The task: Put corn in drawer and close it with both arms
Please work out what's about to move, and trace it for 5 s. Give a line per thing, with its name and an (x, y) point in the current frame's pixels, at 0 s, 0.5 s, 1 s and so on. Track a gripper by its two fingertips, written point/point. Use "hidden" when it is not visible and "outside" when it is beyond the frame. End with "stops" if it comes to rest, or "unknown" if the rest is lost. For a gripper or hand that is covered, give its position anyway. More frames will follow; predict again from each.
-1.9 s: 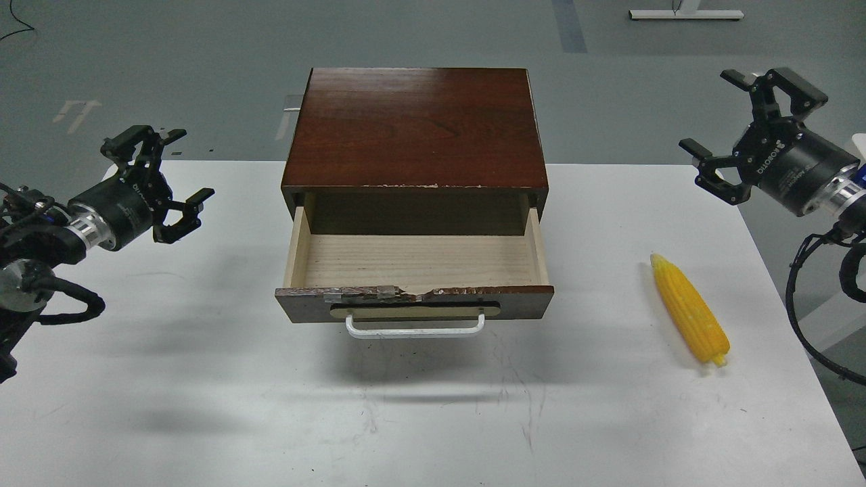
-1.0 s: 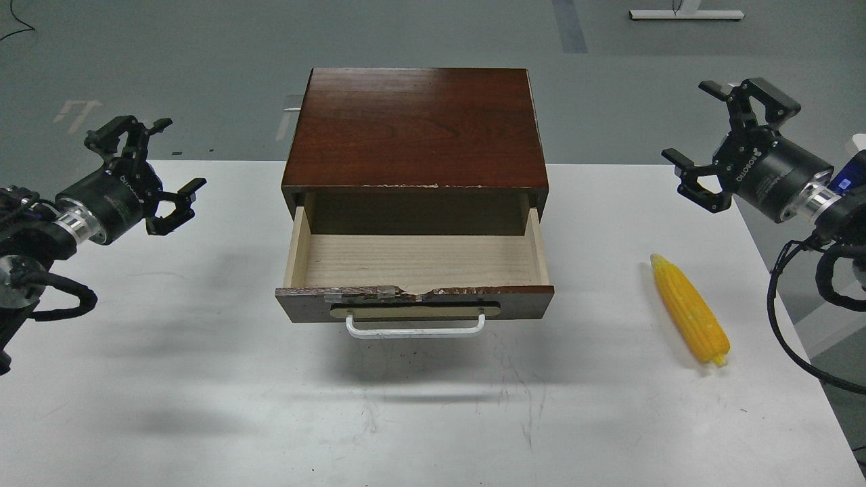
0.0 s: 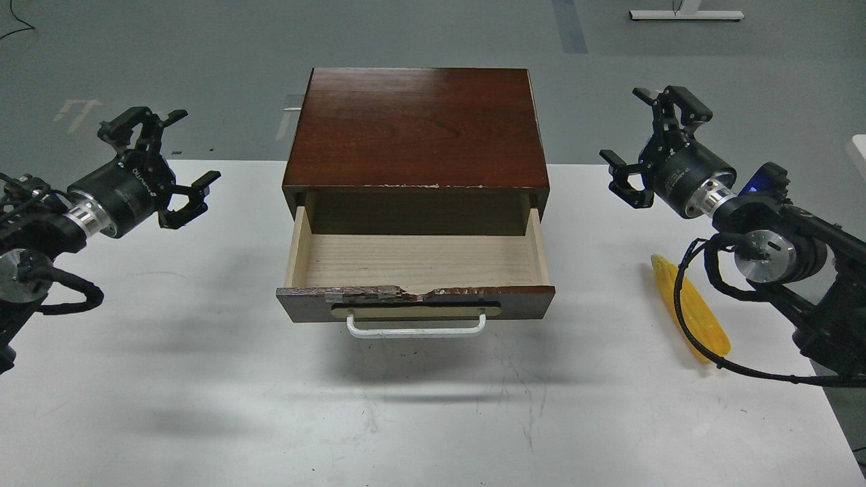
yellow corn cob: (690, 310) (690, 310) (690, 310) (677, 318) (563, 269) (447, 219) (382, 208) (389, 261) (386, 273) stops
robot's left gripper: (175, 102)/(209, 158) (164, 104)/(198, 160) (170, 121)/(202, 176) (154, 128)/(186, 183) (145, 128)/(176, 183) (129, 124)/(162, 180) (111, 127)/(143, 184) (111, 127)/(145, 183) (110, 121)/(144, 177) (114, 23)/(114, 64) (388, 143)/(388, 143)
robot's right gripper: (643, 83)/(610, 140) (657, 112)/(649, 164) (675, 242)/(722, 231) (663, 308)/(663, 308) (650, 139)/(650, 139) (413, 146)/(417, 124) (383, 230)/(393, 161) (397, 15)/outside (693, 57)/(665, 117) (725, 105)/(684, 157) (725, 145)/(688, 195)

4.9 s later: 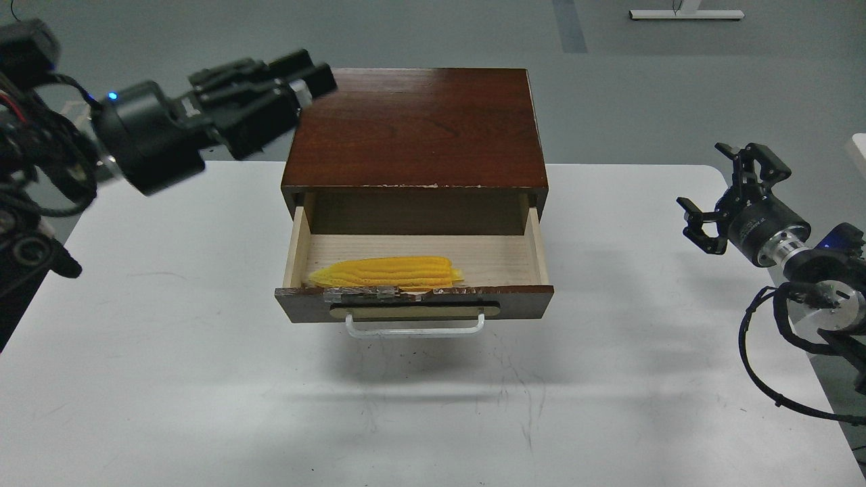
yellow corn cob: (386, 273) (386, 273) (386, 273) (386, 273) (386, 273) (386, 273) (386, 272) (386, 271) (389, 258) (384, 238) (374, 210)
wooden drawer with white handle: (414, 265) (414, 265) (414, 265) (414, 265) (414, 265) (414, 265) (414, 264) (414, 263) (416, 254) (415, 245) (413, 238)
robot's left gripper: (347, 81)/(347, 81) (432, 247)/(432, 247) (431, 292)/(431, 292) (425, 339)/(425, 339) (396, 355)/(396, 355) (394, 370)/(394, 370) (401, 363)/(401, 363) (395, 352)/(395, 352) (398, 339)/(398, 339) (402, 309)/(402, 309) (406, 299)/(406, 299)
robot's right gripper: (725, 140)/(687, 190) (754, 176)/(718, 223) (757, 186)/(724, 233) (757, 190)/(725, 237) (749, 200)/(719, 246) (749, 204)/(719, 250) (748, 211)/(720, 257) stops

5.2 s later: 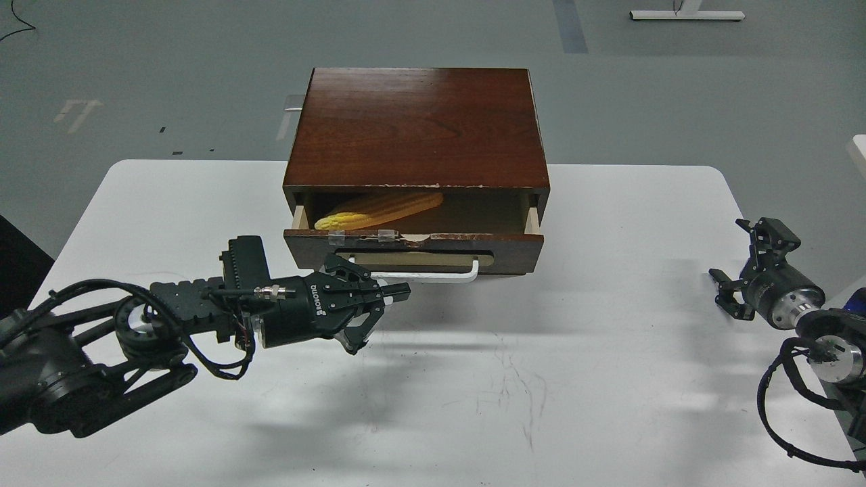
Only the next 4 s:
yellow corn cob: (379, 210) (396, 212) hidden hidden hidden hidden hidden hidden hidden
wooden drawer with white handle: (414, 234) (414, 227) (414, 221) (414, 218) stops
robot's left gripper: (408, 287)/(408, 287) (415, 274)/(415, 274) (414, 257)/(414, 257) (419, 242)/(419, 242) (416, 236)/(416, 236) (410, 229)/(409, 228) (415, 197)/(385, 179) (198, 30)/(230, 88) (183, 116)/(218, 168)
robot's right gripper: (747, 217)/(720, 262) (745, 210)/(717, 256) (744, 172)/(711, 219) (744, 169)/(710, 216) (703, 100)/(664, 151) (696, 99)/(658, 150) (691, 98)/(653, 149) (685, 96)/(647, 148) (679, 87)/(638, 138)

